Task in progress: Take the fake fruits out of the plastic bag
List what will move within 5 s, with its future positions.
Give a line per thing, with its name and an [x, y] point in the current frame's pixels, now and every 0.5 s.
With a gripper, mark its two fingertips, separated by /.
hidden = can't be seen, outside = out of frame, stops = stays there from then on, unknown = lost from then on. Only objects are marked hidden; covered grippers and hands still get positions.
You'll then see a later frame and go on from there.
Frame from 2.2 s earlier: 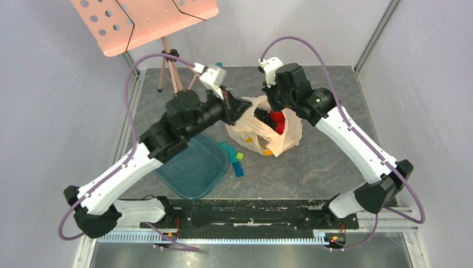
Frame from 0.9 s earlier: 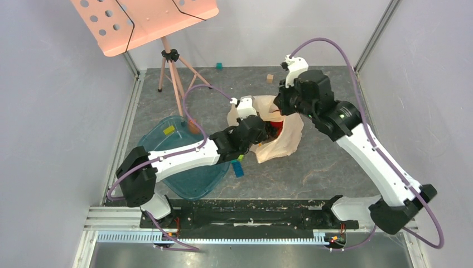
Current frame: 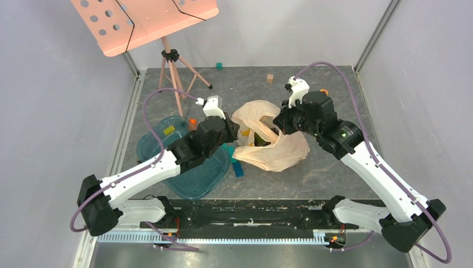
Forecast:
translucent beige plastic bag: [271, 137] [266, 142] [269, 144] [272, 143] [274, 140] [275, 137] [271, 137] [265, 139] stops
robot's left gripper: [239, 126]/[239, 126] [266, 142]/[266, 142] [277, 143]/[281, 143] [280, 150]/[290, 151] [283, 149]/[300, 150] [280, 150]/[299, 151] [280, 149]/[298, 149] [267, 154]/[286, 154] [261, 151]/[281, 153] [259, 153]/[278, 155] [254, 156]/[274, 159]
robot's right gripper: [274, 120]/[274, 120] [262, 121]/[262, 121] [264, 121]/[265, 121] [275, 118]/[275, 118] [268, 120]/[268, 120] [267, 122]/[267, 122] [266, 123]/[266, 123] [268, 121]/[268, 121] [271, 119]/[272, 119] [274, 119]/[274, 118] [274, 112]/[275, 112]

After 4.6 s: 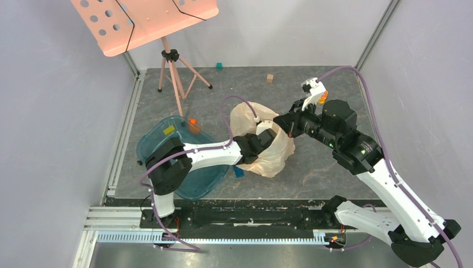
round red fake fruit: hidden hidden hidden hidden hidden [248, 137] [201, 135] hidden [198, 161] [202, 157] hidden
robot's left gripper: [257, 154]/[277, 157] [254, 156]/[274, 160] [251, 164]/[270, 169] [253, 165]/[268, 168] [259, 147]/[276, 152] [243, 141]/[259, 147] [198, 140]/[215, 141] [186, 162]/[202, 157] [189, 163]/[205, 158] [187, 158]/[207, 152] [209, 136]/[228, 135]
robot's right gripper: [274, 118]/[274, 118] [274, 112]/[275, 112] [274, 114]/[274, 114] [276, 114]/[276, 114] [282, 113]/[282, 113] [292, 107]/[292, 107] [297, 102]/[298, 102] [296, 103]/[296, 102] [294, 103]/[295, 103] [293, 103]/[294, 103] [285, 101]/[286, 101]

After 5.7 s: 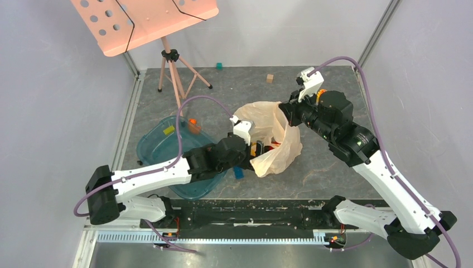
translucent beige plastic bag: [268, 138] [267, 142] [266, 146] [263, 148] [260, 150] [257, 153] [265, 154] [264, 146] [263, 138] stops
round red fake fruit: [275, 148] hidden hidden hidden hidden [262, 150] [266, 148] [267, 149] [268, 152] hidden hidden
dark fake grape bunch: [267, 150] [265, 151] [264, 152] [263, 154] [261, 157] [259, 159] [254, 160] [254, 159] [255, 142] stops
blue toy brick: [238, 171] hidden hidden hidden hidden [236, 185] stops
robot's left gripper: [248, 153]/[266, 159] [253, 145]/[273, 154] [248, 136]/[267, 148] [260, 133]/[281, 145] [256, 123]/[275, 128] [247, 121]/[247, 121] [247, 131]/[247, 132] [246, 131]/[246, 131] [242, 119]/[247, 124] [233, 124]/[245, 138] [231, 133]/[247, 146]
robot's right gripper: [280, 104]/[280, 104] [278, 110]/[278, 110] [271, 117]/[271, 116] [269, 121]/[269, 121] [269, 122]/[269, 122] [272, 121]/[272, 120] [276, 116]/[277, 115] [290, 99]/[290, 99] [294, 97]/[294, 97] [292, 99]/[292, 99] [289, 101]/[289, 101]

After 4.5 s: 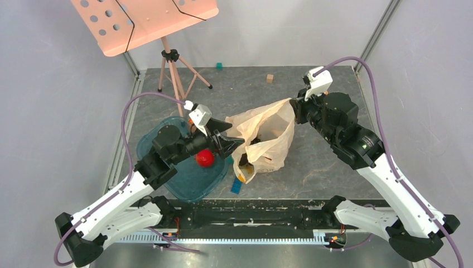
green fake fruit: hidden hidden [249, 139] hidden [258, 134] hidden hidden hidden hidden hidden hidden
robot's left gripper: [233, 125]/[244, 139] [230, 132]/[246, 144] [231, 119]/[233, 119] [225, 111]/[236, 114] [229, 110]/[240, 113] [243, 113]/[250, 115] [262, 122]/[265, 124] [254, 111]/[261, 115] [239, 109]/[251, 113] [233, 125]/[243, 131] [233, 128]/[238, 136]
robot's right gripper: [291, 99]/[292, 99] [289, 101]/[289, 101] [291, 98]/[291, 98] [282, 98]/[283, 98] [280, 100]/[280, 100] [269, 114]/[270, 114] [268, 109]/[268, 109] [264, 83]/[264, 83] [277, 99]/[277, 99] stops

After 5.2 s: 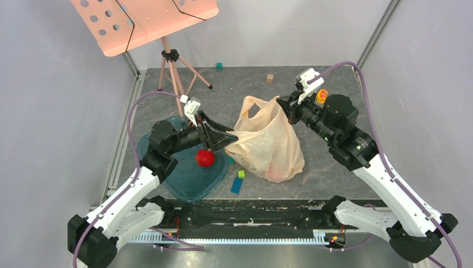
dark purple fake fruit: hidden hidden [247, 149] hidden [250, 150] [249, 154] [248, 155] [249, 157] [250, 161] hidden hidden
robot's left gripper: [234, 130]/[238, 137] [236, 141]/[237, 144] [255, 162]/[255, 162] [273, 170]/[273, 170] [286, 169]/[286, 169] [293, 174]/[296, 177] [271, 171]/[288, 189] [267, 187]/[276, 213] [234, 166]/[244, 191] [228, 147]/[236, 153] [258, 151]/[258, 151]
robot's right gripper: [278, 98]/[278, 98] [277, 98]/[278, 98] [273, 100]/[273, 100] [270, 102]/[270, 102] [269, 110]/[269, 110] [268, 116]/[268, 116] [274, 101]/[274, 101] [279, 98]/[279, 98] [282, 97]/[282, 97] [280, 107]/[280, 107] [279, 108]/[279, 108]

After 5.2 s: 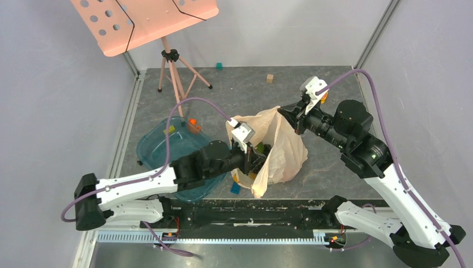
translucent beige plastic bag: [268, 150] [269, 150] [274, 151] [278, 152] [279, 151] [278, 152] [276, 152] [272, 152] [270, 152] stops
round red fake fruit: hidden hidden hidden hidden hidden hidden hidden [251, 146] [235, 145] [214, 143] [198, 141]
robot's left gripper: [265, 156]/[265, 156] [270, 161]/[276, 165] [278, 162]/[293, 171] [283, 166]/[299, 175] [286, 164]/[300, 172] [276, 164]/[291, 173] [264, 161]/[279, 171] [243, 151]/[258, 159] [240, 145]/[254, 153] [210, 142]/[226, 146] [181, 152]/[197, 146]

